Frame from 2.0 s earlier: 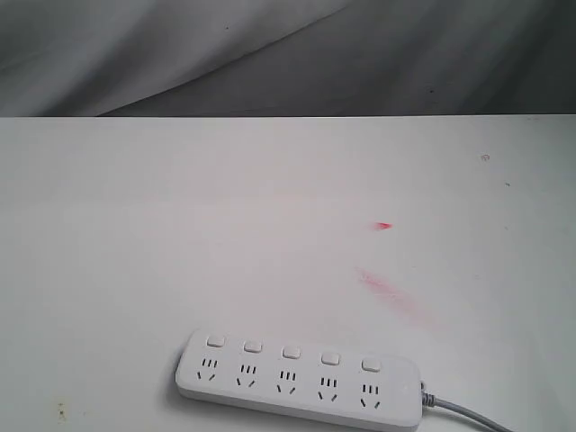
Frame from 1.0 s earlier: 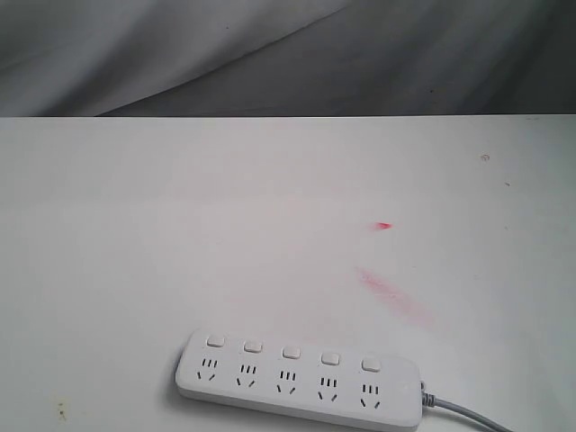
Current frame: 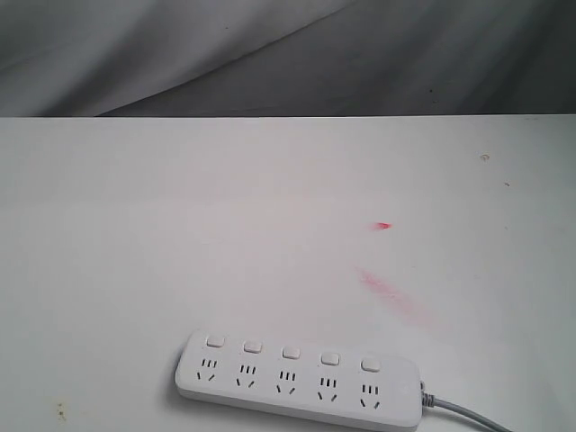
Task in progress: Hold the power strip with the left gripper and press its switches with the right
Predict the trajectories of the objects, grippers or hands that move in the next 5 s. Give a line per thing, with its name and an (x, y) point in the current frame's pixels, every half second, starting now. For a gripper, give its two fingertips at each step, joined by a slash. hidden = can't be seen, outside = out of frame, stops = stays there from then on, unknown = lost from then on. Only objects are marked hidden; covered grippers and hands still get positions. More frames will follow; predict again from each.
robot's left gripper: outside outside outside outside outside (0, 239)/(0, 240) (42, 268)/(42, 268) (90, 290)/(70, 341) (122, 290)/(102, 345) (179, 310)/(154, 371) (204, 314)/(180, 378)

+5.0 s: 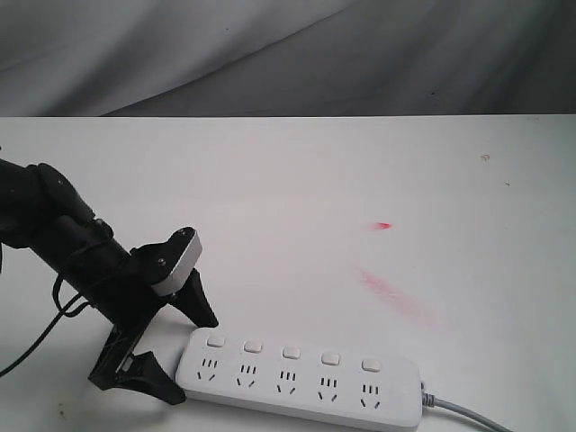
robot's right gripper: outside outside outside outside outside outside outside (471, 126)/(471, 126) (354, 182)/(380, 146) (287, 240)/(313, 203) (231, 296)/(254, 252)

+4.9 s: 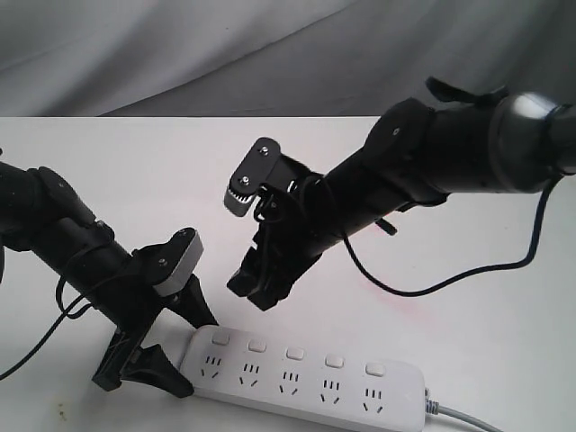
robot's right gripper: (238, 286)/(260, 242) (219, 304)/(242, 261) (205, 323)/(228, 277) (211, 320)/(233, 275) (208, 301)/(231, 255) (211, 296)/(233, 251) (248, 326)/(268, 281) (247, 321)/(267, 276) (258, 347)/(279, 303) (276, 296)/(299, 254) (288, 322)/(310, 279)

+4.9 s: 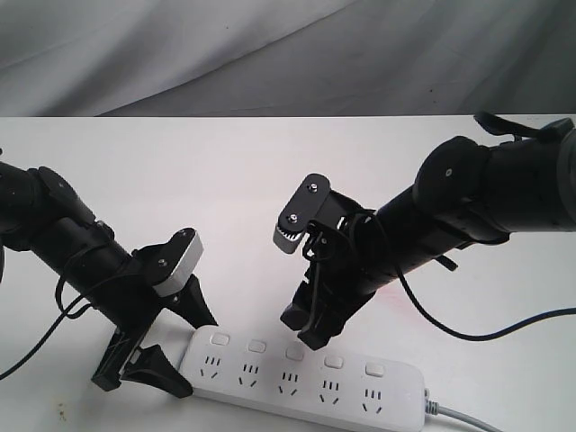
robot's right gripper: (289, 320)/(310, 277) (288, 326)/(309, 283) (298, 352)/(319, 309) (293, 354)/(315, 313) (298, 305)/(321, 260) (328, 330)/(351, 288) (326, 335)/(349, 292) (324, 330)/(349, 288) (373, 317)/(399, 279) (371, 328)/(397, 289) (379, 375)/(405, 337)

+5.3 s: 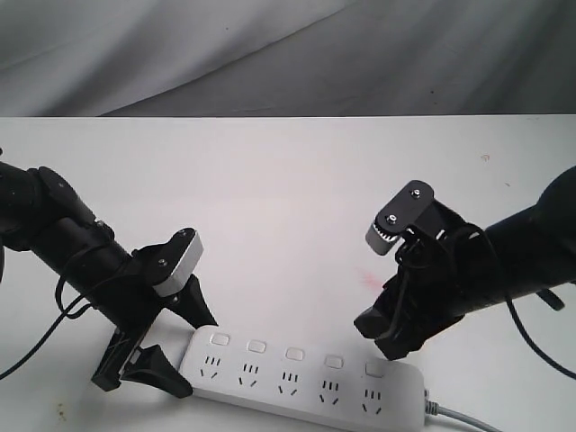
robot's right gripper: (363, 331)/(390, 295) (366, 371)/(394, 339) (371, 251)/(406, 216) (433, 149)/(434, 148) outside outside outside outside outside outside outside

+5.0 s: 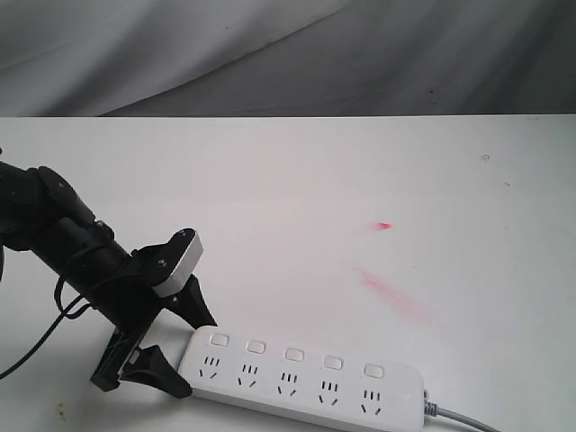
robot's left gripper: (202, 325)/(183, 376) (202, 325)/(183, 376) (202, 325)/(183, 376) (202, 325)/(183, 376) (202, 325)/(183, 376) (202, 325)/(183, 376) (203, 324)/(183, 377) (203, 318)/(173, 391) (170, 220)/(156, 301) (57, 184)/(57, 185) outside

